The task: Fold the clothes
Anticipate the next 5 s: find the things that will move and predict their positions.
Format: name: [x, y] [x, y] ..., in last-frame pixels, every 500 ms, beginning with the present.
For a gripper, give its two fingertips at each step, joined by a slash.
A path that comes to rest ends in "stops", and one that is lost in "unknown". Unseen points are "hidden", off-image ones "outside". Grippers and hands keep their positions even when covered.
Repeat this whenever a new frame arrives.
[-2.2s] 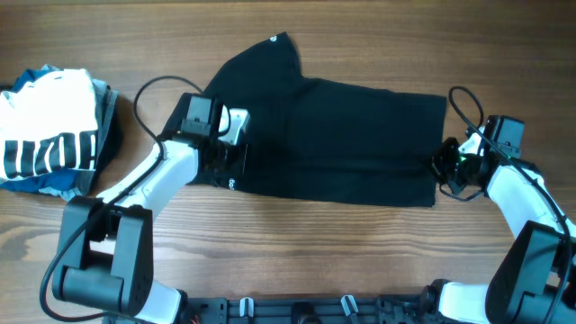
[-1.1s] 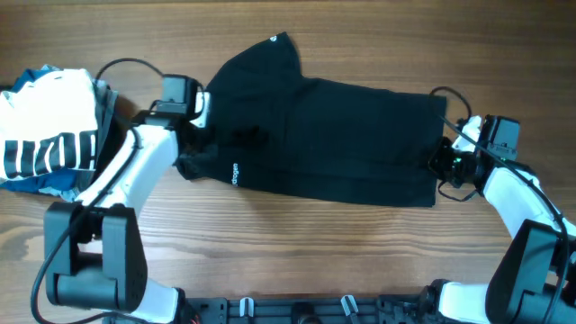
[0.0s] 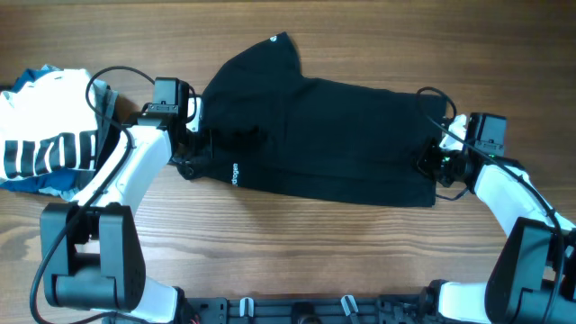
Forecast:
robot's left gripper: [196, 152]/[210, 152] [196, 152]/[210, 152] [196, 152]/[210, 152] [194, 153]/[211, 152] [194, 151]/[215, 150] [218, 38]/[244, 41] [249, 53]/[270, 58] [257, 60]/[257, 60] [245, 52]/[266, 57] [254, 58]/[254, 58] [245, 48]/[266, 54]
robot's right gripper: [408, 156]/[408, 157] [413, 173]/[418, 176] [419, 151]/[419, 151] [418, 176]/[422, 179] [438, 152]/[443, 158] [450, 105]/[460, 115] [446, 118]/[455, 128] [456, 112]/[467, 122] [438, 120]/[448, 129] stops

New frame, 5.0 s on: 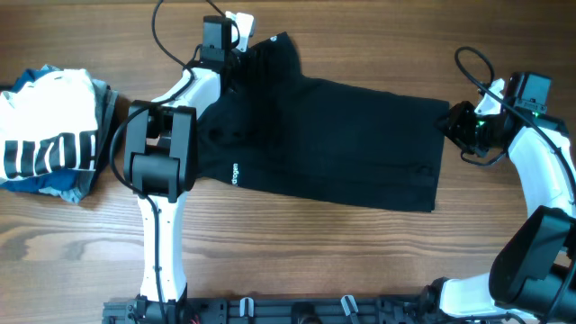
black shirt: [312, 135] [312, 135] [312, 139] [312, 141] [309, 140] [300, 136] [297, 134] [297, 134] [305, 130] [306, 136] [304, 148]
robot's left gripper: [245, 48]/[266, 54] [258, 54]/[258, 54] [247, 50]/[248, 50] [224, 55]/[248, 61] [236, 81]/[237, 81] [232, 20]/[232, 20] [230, 40]/[230, 40] [230, 40]/[230, 40] [230, 42]/[230, 42] [224, 85]/[224, 85] [219, 130]/[223, 131]
robot's right gripper: [435, 122]/[446, 131] [435, 123]/[445, 131] [436, 121]/[445, 129] [436, 121]/[446, 129] [437, 119]/[446, 127] [439, 112]/[448, 120] [428, 98]/[442, 106] [423, 88]/[436, 96] [440, 91]/[440, 91] [446, 111]/[446, 112] [447, 144]/[455, 153]

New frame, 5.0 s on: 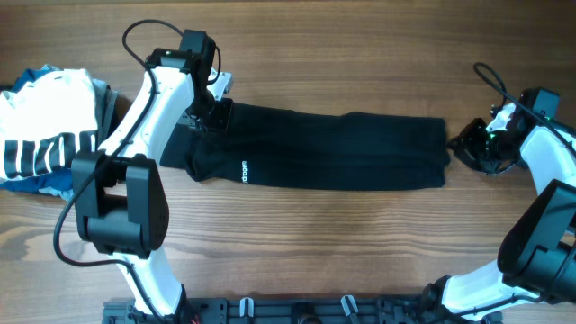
black shirt: [304, 148] [304, 148] [307, 147] [300, 144] [291, 142] [289, 142] [294, 143] [298, 144] [290, 144] [282, 145] [283, 146]
robot's left gripper: [219, 130]/[223, 131] [211, 129]/[230, 132] [203, 108]/[228, 112] [203, 106]/[227, 110] [200, 102]/[227, 107] [181, 135]/[220, 131] [215, 149]/[246, 144] [249, 154]/[250, 154] [243, 122]/[244, 122] [284, 152]/[302, 161] [268, 148]/[269, 148]
robot's right gripper: [447, 144]/[455, 153] [434, 140]/[459, 159] [420, 156]/[420, 157] [422, 118]/[422, 118] [310, 136]/[333, 140] [359, 127]/[380, 134] stops

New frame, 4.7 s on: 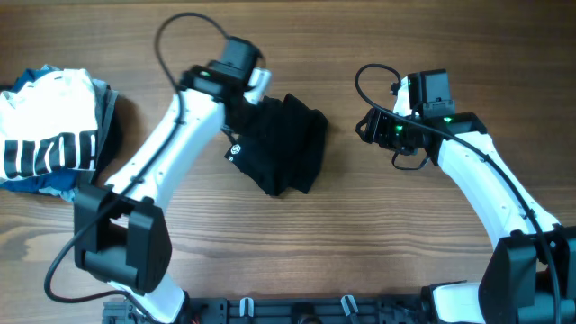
black shirt: [280, 145] [285, 146] [285, 146] [288, 147] [288, 148] [289, 148] [291, 152] [131, 77] [55, 94] [47, 99] [47, 99]
robot's left gripper: [250, 124]/[258, 126] [319, 158]/[320, 159] [277, 132]/[278, 132] [319, 175]/[319, 175] [224, 117]/[254, 119] [254, 138]/[276, 136] [277, 146]/[279, 146] [125, 66]/[127, 65] outside/[8, 97] [0, 102]/[30, 75] [138, 114]/[202, 125]
robot's right gripper: [359, 129]/[381, 136] [359, 129]/[381, 136] [351, 127]/[374, 131] [349, 127]/[370, 129] [307, 145]/[312, 143] [314, 153]/[318, 153] [320, 157]/[324, 156] [334, 116]/[340, 114] [334, 116]/[340, 115] [338, 113]/[345, 111] [412, 134]/[473, 116]

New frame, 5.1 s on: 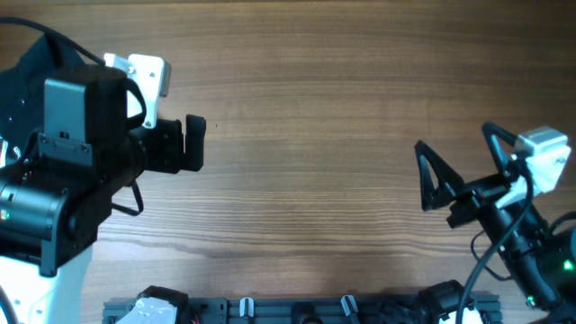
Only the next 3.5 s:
robot's left gripper: [140, 113]/[203, 125] [137, 113]/[201, 123] [136, 113]/[201, 123] [136, 113]/[200, 123] [136, 113]/[200, 123] [94, 86]/[163, 88] [144, 164]/[197, 172] [164, 170]/[210, 176]
robot's right gripper: [420, 141]/[481, 123] [429, 149]/[492, 138] [408, 167]/[461, 158] [391, 171]/[436, 164] stops

